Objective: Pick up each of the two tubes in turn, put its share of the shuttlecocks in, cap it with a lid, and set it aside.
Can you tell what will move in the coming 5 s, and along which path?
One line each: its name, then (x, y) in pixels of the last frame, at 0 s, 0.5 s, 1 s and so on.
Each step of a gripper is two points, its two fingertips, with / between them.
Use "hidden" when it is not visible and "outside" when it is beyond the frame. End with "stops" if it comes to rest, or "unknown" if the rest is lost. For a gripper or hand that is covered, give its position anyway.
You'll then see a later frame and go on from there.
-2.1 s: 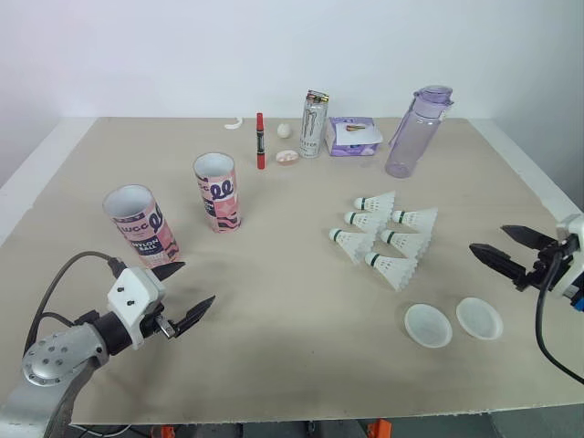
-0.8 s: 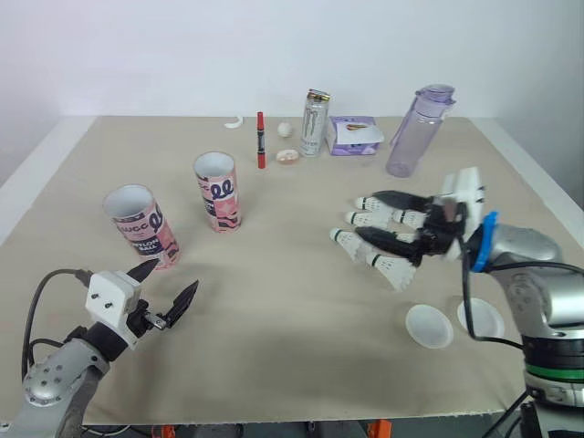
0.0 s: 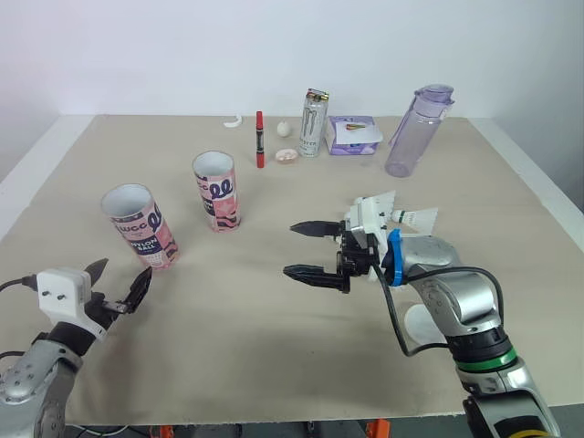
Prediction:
pink shuttlecock tube: (143, 227) (143, 227) (142, 224) (148, 222) (148, 227) (185, 242) (254, 257) (276, 268) (282, 268) stops
left gripper: (108, 258)/(151, 266) (127, 240)/(168, 248) (140, 234)/(181, 246) (149, 229)/(187, 244) (149, 232)/(184, 251) (184, 245)/(206, 273) (248, 261)/(251, 295) (262, 272)/(261, 301) (268, 270)/(266, 298) stops
right gripper: (290, 228)/(283, 270) (292, 225)/(284, 266) (293, 223)/(284, 264) (294, 223)/(284, 264) (296, 223)/(286, 266) (305, 237)/(297, 284) (320, 258)/(310, 309) (350, 263)/(332, 307) (425, 265)/(388, 286) (413, 266)/(386, 280) (402, 267)/(384, 273)

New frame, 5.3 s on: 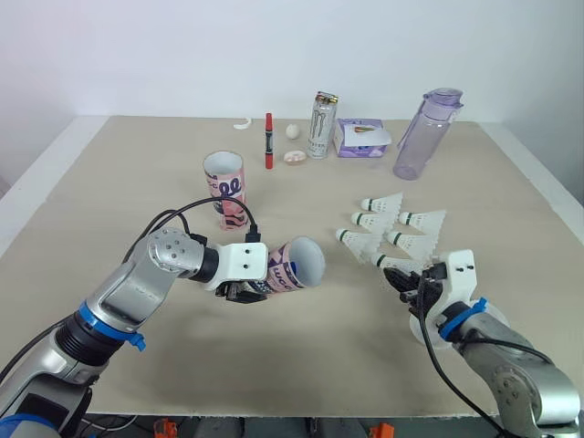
pink shuttlecock tube: (283, 268) (283, 265) (284, 259) stops
white shuttlecock: (398, 270) (408, 240) (383, 225) (327, 234) (303, 246) (289, 253) (287, 254) (287, 254) (287, 254) (287, 254) hidden
white shuttlecock: (355, 244) (355, 244) (355, 244) (355, 244) (355, 244) (355, 244) (355, 244) (356, 243) (354, 238) (340, 235) (322, 239)
right gripper: (395, 268)/(383, 269) (397, 245)/(388, 248) (375, 237)/(368, 241) (346, 239)/(336, 250) (364, 227)/(342, 251) (373, 233)/(342, 258) (366, 251)/(333, 262) (357, 244)/(333, 250) (347, 238)/(339, 239) (335, 234)/(329, 241) (322, 231)/(320, 253)

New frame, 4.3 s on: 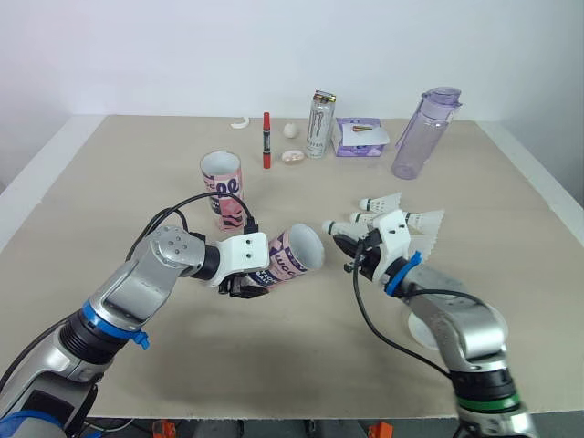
white shuttlecock: (348, 234) (329, 238) (310, 242) (300, 246) (294, 249) (293, 250) (293, 250) (293, 250) (293, 250) (293, 250) hidden
white shuttlecock: (409, 244) hidden hidden hidden (409, 244) (409, 244) (409, 244) (412, 245) (425, 232) (352, 230) (313, 239)
right gripper: (340, 235)/(333, 236) (327, 232)/(324, 248) (315, 230)/(315, 261) (354, 236)/(344, 265) (428, 248)/(400, 264) (430, 246)/(400, 255) (415, 240)/(386, 245) (406, 242)/(398, 244) (417, 235)/(411, 239) (347, 243)/(343, 247) (311, 234)/(311, 259)

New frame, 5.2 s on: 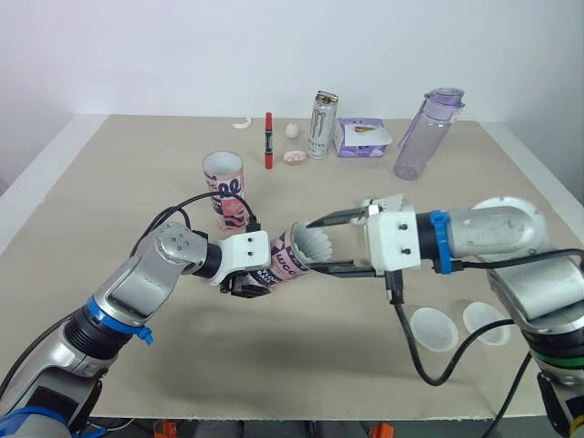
pink shuttlecock tube: (284, 255) (286, 255) (287, 255) (283, 255) (282, 254) (282, 254) (306, 264) (308, 284) stops
white shuttlecock: (307, 245) (298, 248) (298, 249) hidden hidden (288, 246) (308, 252) (311, 275) stops
left gripper: (269, 262)/(271, 292) (269, 262)/(271, 291) (270, 261)/(272, 291) (266, 259)/(268, 289) (268, 257)/(270, 289) (270, 256)/(272, 288) (309, 269)/(318, 306) (313, 284)/(318, 323) stops
right gripper: (306, 226)/(307, 266) (347, 193)/(340, 245) (297, 248)/(299, 254) (277, 254)/(279, 259) (313, 236)/(314, 242) (349, 219)/(349, 224) (386, 255)/(385, 260) (420, 283)/(420, 288) (438, 287)/(436, 328) (431, 297)/(430, 326) (428, 307)/(427, 320)

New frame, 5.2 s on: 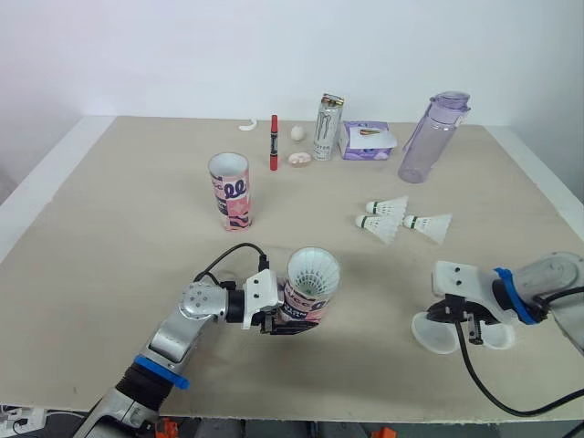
pink shuttlecock tube: (308, 287) (309, 283) (309, 281) (309, 280) (309, 280) (309, 280) (309, 280) (305, 278) (301, 275) stops
white round lid: (435, 332) (364, 280) (328, 263) (318, 263) (317, 264) (316, 265) (316, 264) (311, 262) (305, 259) (308, 260) (304, 257)
left gripper: (313, 285)/(318, 324) (313, 281)/(318, 320) (314, 280)/(319, 319) (314, 280)/(318, 319) (313, 280)/(318, 319) (313, 279)/(318, 318) (313, 279)/(318, 318) (309, 277)/(314, 316) (303, 274)/(310, 312) (306, 275)/(312, 314) (298, 273)/(308, 317)
right gripper: (427, 311)/(426, 317) (355, 252)/(355, 258) (318, 234)/(319, 240) (311, 235)/(312, 242) (305, 232)/(311, 250) (299, 228)/(310, 259) (306, 248)/(310, 262) (301, 255)/(303, 261) (295, 245)/(296, 251) (316, 231)/(316, 240) (350, 256)/(348, 285)

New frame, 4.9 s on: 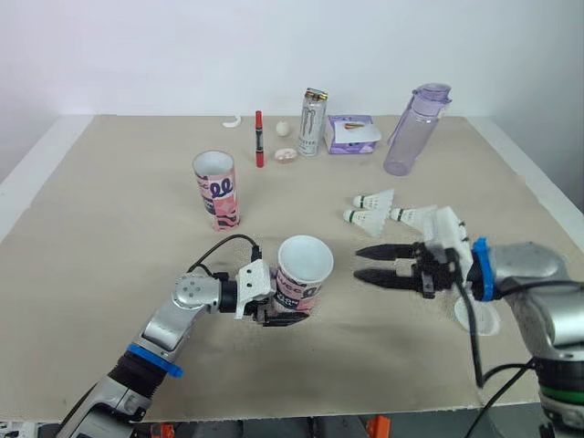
pink shuttlecock tube: (301, 275) (296, 273) (293, 272) (289, 271) (285, 269) (281, 266) (300, 256) (400, 231) (532, 249) (558, 248) (560, 258)
white round lid: (306, 258) (299, 254) (296, 252) (292, 251) (286, 248) (281, 246) (303, 235) (386, 199) hidden (582, 215) hidden
left gripper: (302, 275)/(309, 316) (284, 271)/(295, 319) (268, 274)/(277, 320) (257, 276)/(267, 320) (251, 278)/(262, 321) (249, 278)/(262, 322) (251, 278)/(262, 323) (258, 279)/(269, 326) (268, 282)/(278, 330) stops
right gripper: (355, 253)/(353, 274) (328, 266)/(322, 311) (302, 271)/(293, 313) (287, 270)/(276, 311) (276, 268)/(264, 309) (270, 267)/(259, 305) (286, 259)/(274, 290) (382, 233)/(357, 259) (525, 246)/(493, 260) (551, 245)/(517, 256) (554, 260)/(516, 272)

